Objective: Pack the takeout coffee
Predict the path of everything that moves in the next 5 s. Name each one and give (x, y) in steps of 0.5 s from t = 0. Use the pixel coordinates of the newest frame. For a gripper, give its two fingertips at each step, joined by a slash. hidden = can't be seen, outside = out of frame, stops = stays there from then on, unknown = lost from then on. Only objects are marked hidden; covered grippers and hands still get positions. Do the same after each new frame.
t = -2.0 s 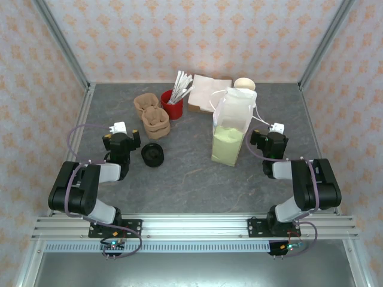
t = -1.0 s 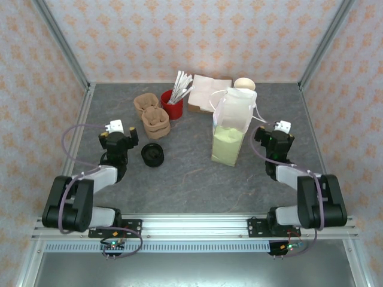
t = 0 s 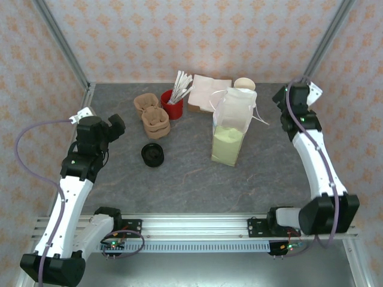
green paper cup: (242, 90) (242, 90) (242, 90) (242, 90) (242, 90) (242, 90) (242, 90) (242, 90) (247, 79) (268, 80) (282, 133)
robot's left gripper: (93, 131)/(114, 118) (104, 132)/(124, 122) (106, 132)/(126, 123) (106, 134)/(126, 124) (106, 135)/(126, 125) (106, 135)/(126, 125) (106, 134)/(126, 124) (106, 134)/(126, 124) (105, 135)/(125, 125) (99, 132)/(121, 122) (109, 142)/(130, 134)
robot's right gripper: (286, 94)/(304, 110) (263, 81)/(271, 89) (252, 84)/(259, 89) (248, 84)/(255, 89) (252, 86)/(259, 91) (253, 88)/(258, 91) (253, 88)/(257, 91) (254, 90)/(254, 90) (260, 81)/(260, 81) (285, 75)/(285, 75) (299, 142)/(299, 142)

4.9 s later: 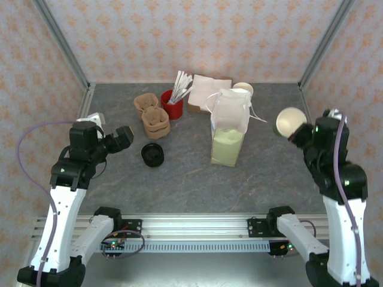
green paper cup: (290, 123) (253, 174) (228, 180) (201, 176) (188, 168) (184, 165) stops
black plastic lid: (153, 154) (153, 154) (153, 154) (153, 154) (153, 154) (153, 154) (153, 154) (153, 151) (156, 142) (164, 146) (167, 147)
robot's left gripper: (105, 138)/(127, 131) (122, 148)/(141, 142) (130, 154)/(147, 147) (131, 155)/(146, 149) (137, 157)/(146, 154) (139, 158)/(145, 155) (141, 156)/(145, 155) (142, 155)/(144, 154) (144, 146)/(147, 145) (152, 148)/(154, 148) (156, 148)/(159, 148)
robot's right gripper: (304, 126)/(304, 126) (268, 174)/(268, 174) (244, 179)/(244, 179) (210, 168)/(210, 168) (193, 161)/(193, 161) (197, 159)/(197, 159) (193, 160)/(194, 160) (189, 159)/(197, 160) (181, 142)/(190, 143) (177, 138)/(188, 138) (175, 143)/(186, 142)

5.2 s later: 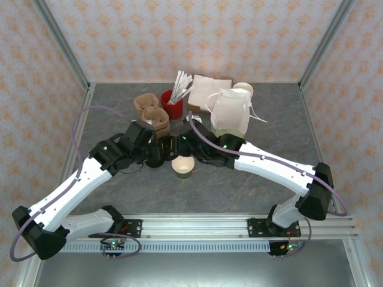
black plastic lid: (168, 148) (169, 148) (169, 147) (177, 140) (187, 140) (194, 144) (193, 150) (193, 152) (192, 151) (191, 152) (189, 153)
robot's left gripper: (157, 148)/(160, 148) (158, 148)/(161, 148) (156, 148)/(163, 147) (147, 138)/(161, 138) (155, 130)/(167, 141) (173, 135)/(178, 160) (186, 143)/(186, 161) (186, 145)/(185, 159) (186, 150)/(185, 155) (186, 151)/(186, 154) (182, 148)/(183, 151)
robot's right gripper: (175, 143)/(185, 142) (179, 143)/(181, 143) (180, 143)/(180, 143) (188, 139)/(188, 139) (198, 139)/(198, 139) (205, 144)/(205, 144) (203, 150)/(203, 150) (202, 151)/(202, 151) (202, 150)/(202, 150) (201, 147)/(206, 146) (202, 137)/(207, 136)

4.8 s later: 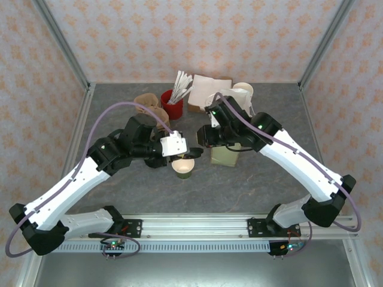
black plastic lid: (191, 153) (186, 154) (180, 158) (180, 157) (181, 160) (181, 161) (183, 161) (184, 161) stops
robot's left gripper: (184, 148)/(184, 152) (178, 149)/(180, 150) (171, 155)/(172, 155) (171, 155)/(172, 155) (172, 157)/(173, 157) (171, 159)/(173, 159) (170, 162)/(174, 160) (170, 163)/(175, 161) (173, 164)/(178, 161) (172, 163)/(180, 159) (174, 161)/(182, 158)
robot's right gripper: (200, 138)/(206, 137) (206, 145)/(211, 146) (198, 159)/(203, 160) (193, 159)/(199, 161) (194, 157)/(201, 160) (192, 158)/(200, 161) (191, 158)/(199, 161) (189, 157)/(198, 161) (189, 157)/(198, 161) (191, 158)/(200, 161) (194, 158)/(202, 160)

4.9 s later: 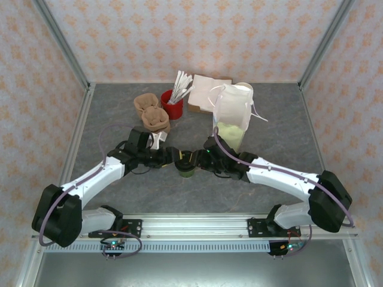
robot's left gripper: (174, 160)/(182, 157) (174, 162)/(181, 159) (175, 161)/(182, 159) (176, 160)/(183, 158) (177, 161)/(183, 159) (176, 164)/(182, 162) (172, 165)/(180, 163) (172, 166)/(180, 164) stops

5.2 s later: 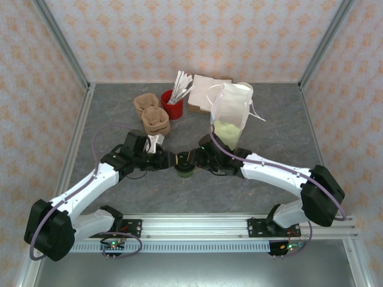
brown pulp cup carrier: (151, 111) (151, 111) (151, 111) (151, 111) (151, 111) (151, 111) (152, 110) (153, 109) (151, 100) (157, 93) (171, 98)
robot's left gripper: (169, 163)/(177, 161) (162, 150)/(171, 148) (142, 131)/(154, 127) (135, 123)/(144, 117) (138, 122)/(146, 116) (142, 121)/(147, 118) (145, 120)/(149, 117) (147, 118)/(149, 117) (147, 105)/(147, 104) (147, 94)/(148, 94) (161, 116)/(161, 116)
robot's right gripper: (191, 158)/(199, 161) (190, 158)/(199, 161) (191, 153)/(201, 156) (197, 150)/(207, 153) (208, 149)/(218, 152) (212, 149)/(223, 152) (213, 149)/(223, 152) (213, 149)/(223, 152) (215, 148)/(225, 151) (223, 141)/(231, 142) (216, 139)/(222, 135)

